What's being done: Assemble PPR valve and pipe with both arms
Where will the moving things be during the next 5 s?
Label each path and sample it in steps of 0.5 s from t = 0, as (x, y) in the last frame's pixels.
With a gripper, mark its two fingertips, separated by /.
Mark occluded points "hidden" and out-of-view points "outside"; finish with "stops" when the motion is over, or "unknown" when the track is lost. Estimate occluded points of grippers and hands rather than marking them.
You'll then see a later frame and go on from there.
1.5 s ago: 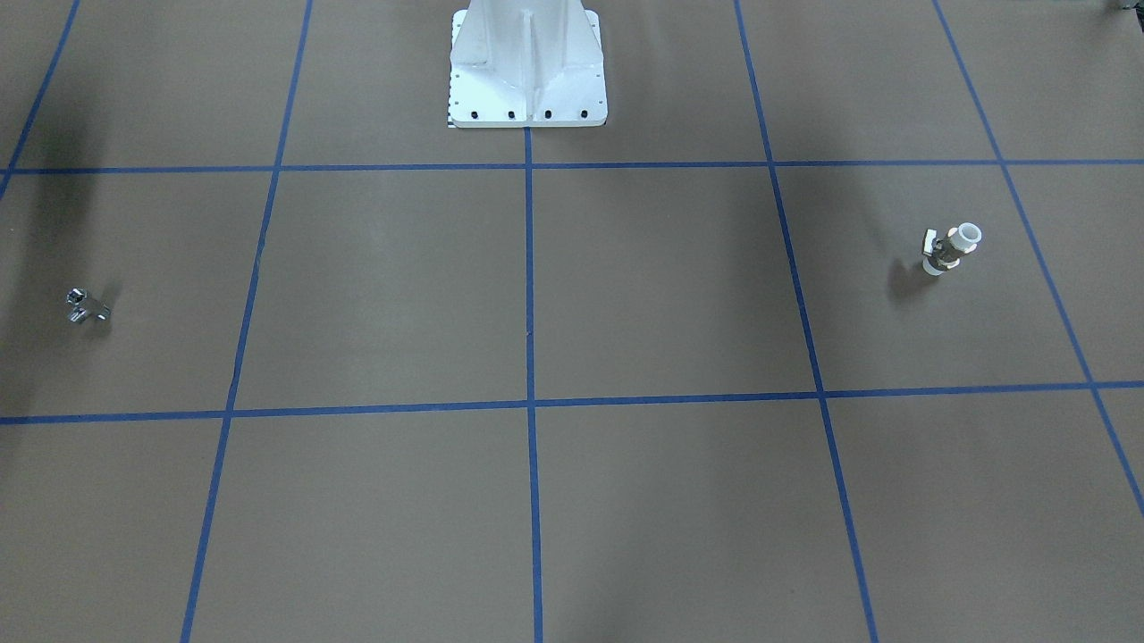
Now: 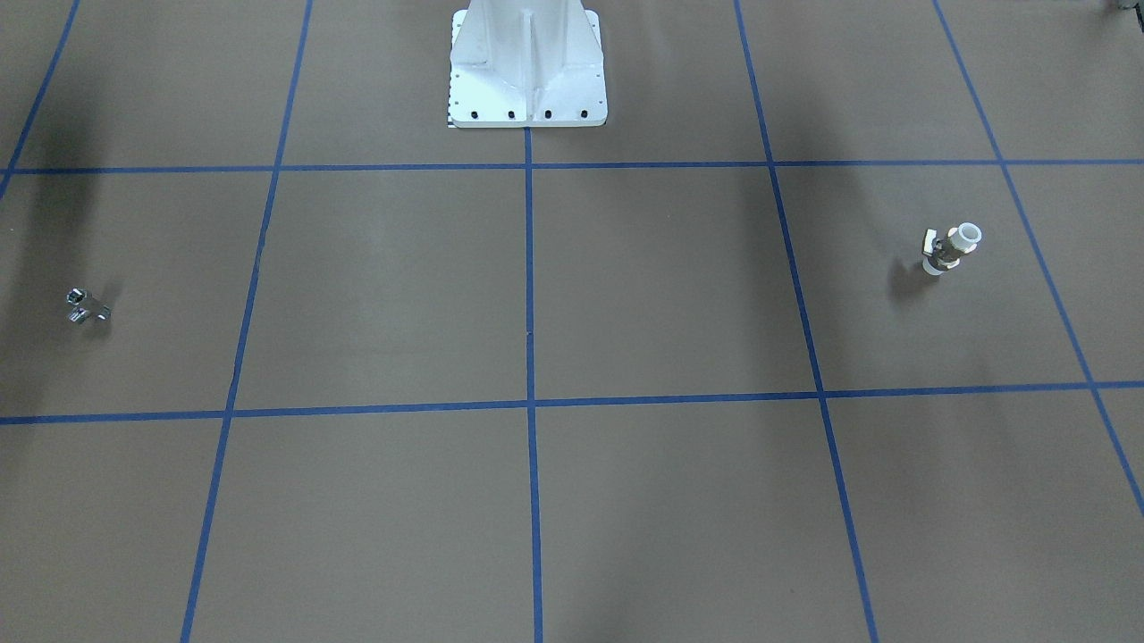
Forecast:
white PPR valve: (949, 248) (949, 248) (949, 248) (949, 248) (949, 248) (949, 248) (948, 249) (946, 249) (944, 250) (891, 259) (780, 284)
robot's left gripper: outside outside/(1134, 201) (1113, 220)/(1053, 220) (1040, 235)/(981, 238) (1007, 237)/(948, 237) (997, 234)/(941, 232) (994, 235)/(942, 234) (985, 237)/(945, 236) (971, 239)/(948, 239) (958, 240)/(935, 240) (839, 266)/(815, 268)

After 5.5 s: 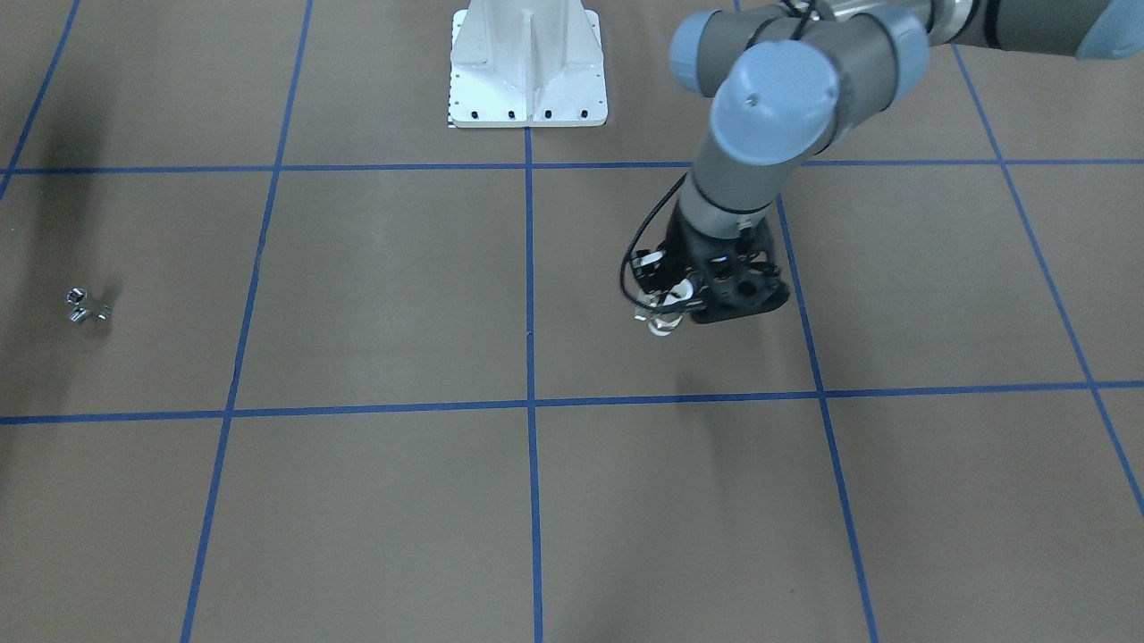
white PPR valve: (667, 309) (599, 344) (536, 377) (531, 373) (526, 368) stops
robot's left gripper: (654, 309)/(627, 315) (575, 361)/(547, 367) (555, 358)/(528, 363) (548, 354)/(521, 359) (545, 351)/(518, 356) (544, 351)/(518, 356) (547, 350)/(516, 355) (545, 343)/(502, 350) (619, 308)/(568, 312) (746, 266)/(696, 264) (771, 256)/(722, 253)
robot's right gripper: outside outside outside outside outside outside outside outside (13, 255)/outside (84, 269)/(14, 280) (103, 282)/(35, 292)

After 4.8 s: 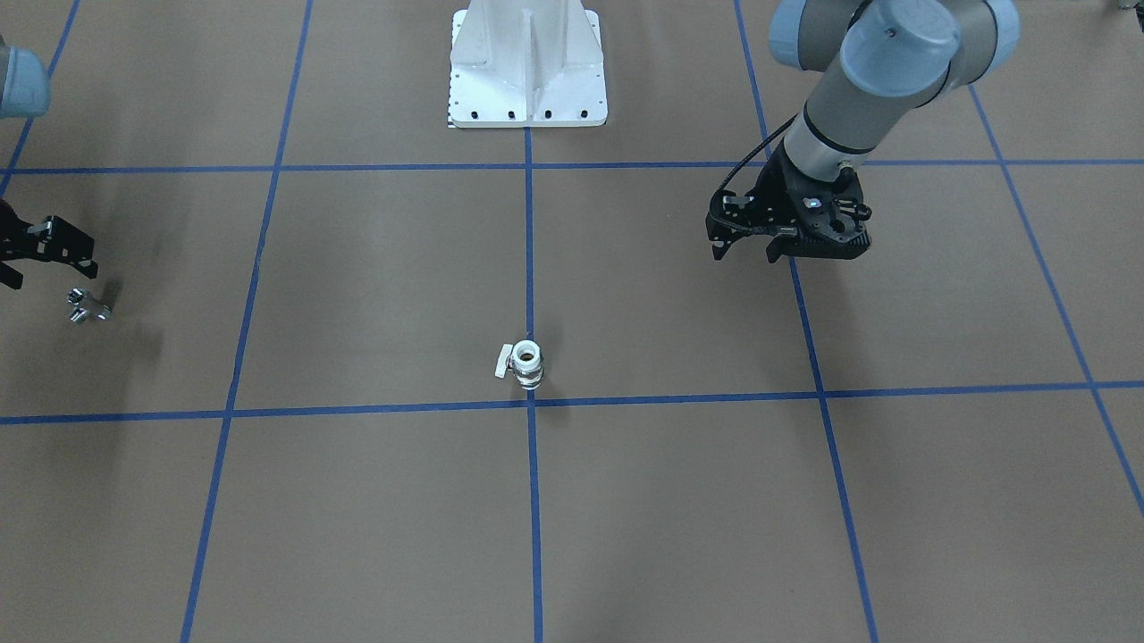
small chrome pipe fitting: (86, 307) (86, 307) (86, 307) (86, 307) (88, 308) (92, 309) (124, 326) (240, 344) (384, 326) (465, 313) hidden
robot's left gripper: (769, 257)/(719, 254) (772, 255)/(722, 252) (772, 255)/(722, 252) (771, 255)/(722, 252) (772, 256)/(722, 253) (772, 255)/(722, 252) (782, 249)/(733, 246) (852, 247)/(802, 243) (914, 248)/(863, 242) (936, 248)/(884, 242) (950, 246)/(897, 240)
robot's right gripper: (96, 276)/(27, 286) (115, 287)/(47, 297) (117, 290)/(51, 299) (114, 293)/(54, 301) (106, 297)/(70, 302) (101, 299)/(82, 302) (133, 314)/(113, 317) (245, 337)/(223, 338) (404, 310)/(382, 309) (509, 313)/(488, 311) (538, 324)/(517, 321)

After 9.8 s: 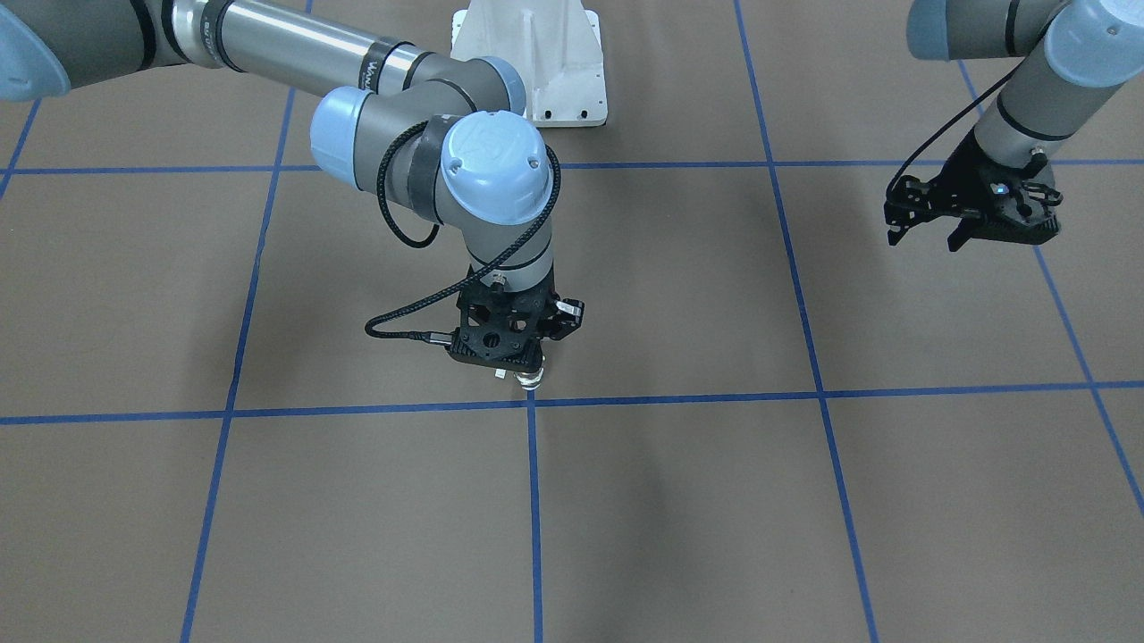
robot's left gripper: (949, 246)/(893, 240) (949, 246)/(893, 240) (949, 246)/(893, 239) (948, 245)/(892, 239) (948, 245)/(891, 239) (948, 245)/(892, 239) (949, 246)/(893, 239) (980, 242)/(924, 234) (1101, 242)/(1041, 229) outside/(1106, 221) outside/(1113, 206)
robot's right gripper: (535, 343)/(515, 339) (536, 343)/(516, 340) (546, 343)/(506, 337) (544, 344)/(504, 338) (543, 344)/(503, 338) (551, 342)/(509, 335) (477, 328)/(429, 323) (274, 335)/(223, 335) (63, 342)/(0, 345) outside outside

